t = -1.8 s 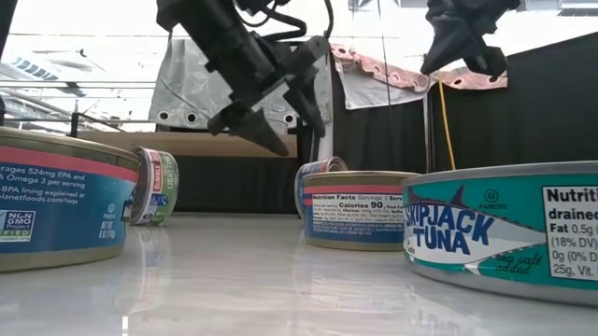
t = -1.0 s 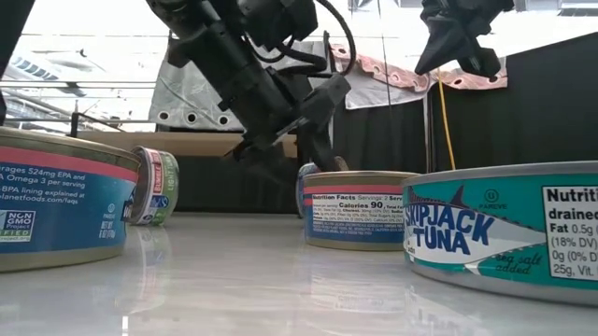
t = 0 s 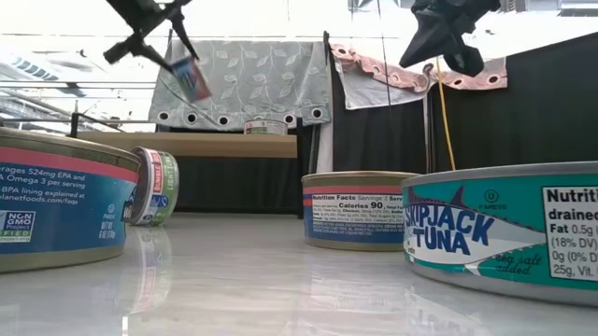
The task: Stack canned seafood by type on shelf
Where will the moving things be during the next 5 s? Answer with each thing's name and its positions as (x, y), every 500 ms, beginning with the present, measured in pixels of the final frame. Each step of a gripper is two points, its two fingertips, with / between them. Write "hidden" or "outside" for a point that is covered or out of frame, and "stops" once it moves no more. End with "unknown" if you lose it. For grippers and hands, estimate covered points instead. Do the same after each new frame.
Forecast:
blue can with pink stripe: (191, 79) (210, 107) (219, 117) (213, 124) (213, 124) (212, 124) (214, 124) (220, 124) stops
robot's left gripper: (183, 78)/(199, 65) (203, 102)/(219, 89) (205, 123)/(231, 103) (203, 127)/(233, 106) (181, 86)/(204, 66) (173, 110)/(174, 110) (193, 123)/(193, 123) (183, 84)/(183, 84) (174, 11)/(174, 10) outside outside
robot's right gripper: (400, 66)/(400, 66) (386, 71)/(386, 71) (380, 72)/(380, 72) (378, 66)/(378, 66) (376, 60)/(376, 60) (355, 31)/(355, 31) (344, 9)/(344, 9) (343, 12)/(343, 12) (392, 78)/(392, 78) (418, 100)/(418, 100) (561, 125)/(561, 125)

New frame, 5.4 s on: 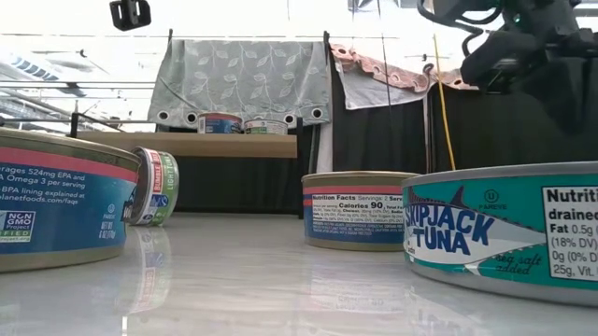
robot's left gripper: outside outside outside outside outside outside (186, 1)/(186, 1) outside outside stops
robot's right gripper: (579, 132)/(579, 132) (548, 166)/(548, 166) (596, 165)/(596, 165) outside outside (593, 185)/(593, 185) (583, 187)/(583, 187) (570, 183)/(570, 183) outside (592, 187)/(592, 187) outside

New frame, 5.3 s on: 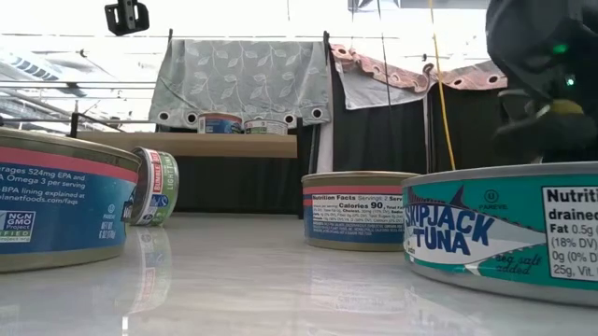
robot's left gripper: outside outside (171, 2)/outside (177, 16)/outside (184, 26)/outside outside outside outside outside outside outside
robot's right gripper: outside outside (578, 67)/(530, 106) (596, 140)/(536, 169) (578, 178)/(549, 188) (393, 1)/(390, 29) outside outside outside outside outside

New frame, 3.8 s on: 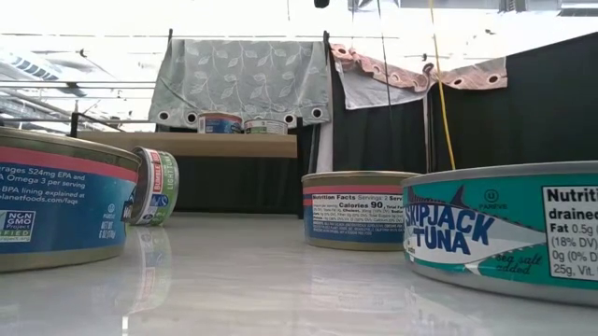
blue can with pink stripe: hidden hidden hidden (224, 60) (218, 89) (226, 98) (228, 101) (226, 102) stops
robot's left gripper: outside outside outside (209, 68)/(219, 51) (202, 96)/(213, 80) (210, 101)/(223, 84) (213, 109)/(227, 91) (201, 107)/(219, 85) (202, 114)/(221, 94) (202, 99)/(219, 79) (169, 21)/outside

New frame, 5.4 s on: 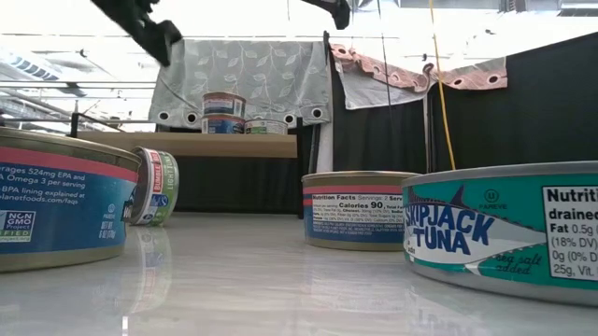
green Bumble Bee tuna can: (151, 186) (151, 186) (153, 176) (156, 162) hidden hidden hidden hidden (265, 72) (262, 89) (268, 101)
robot's left gripper: (164, 73)/(137, 50) (176, 130)/(137, 110) (168, 169)/(128, 161) (212, 53)/(205, 38) outside outside outside outside (193, 43)/(217, 28) (184, 50)/(208, 37) (182, 55)/(206, 44)
robot's right gripper: outside outside outside outside outside outside outside outside (274, 24)/(277, 37) (263, 82)/(267, 94) (266, 93)/(274, 108)

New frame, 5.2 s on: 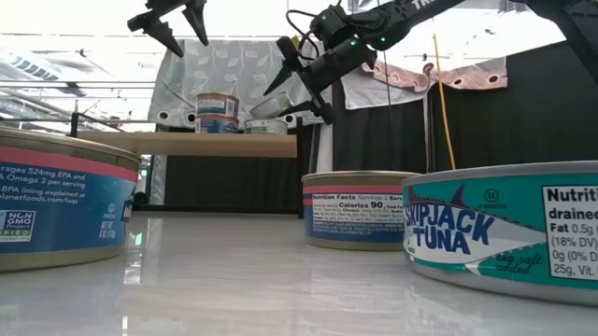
robot's left gripper: (182, 57)/(205, 46) (182, 57)/(205, 46) (185, 56)/(208, 43) (180, 61)/(203, 50) (169, 86)/(185, 81) (162, 118)/(174, 115) (134, 99)/(148, 93) (115, 40)/(123, 23) (31, 80)/(32, 74) outside outside
robot's right gripper: (266, 93)/(277, 113) (261, 85)/(279, 116) (259, 87)/(279, 117) (261, 74)/(278, 102) outside/(294, 16) outside/(319, 7) outside/(358, 22) (371, 57)/(372, 63) (382, 93)/(383, 94) (375, 89)/(375, 90) (369, 77)/(370, 78)

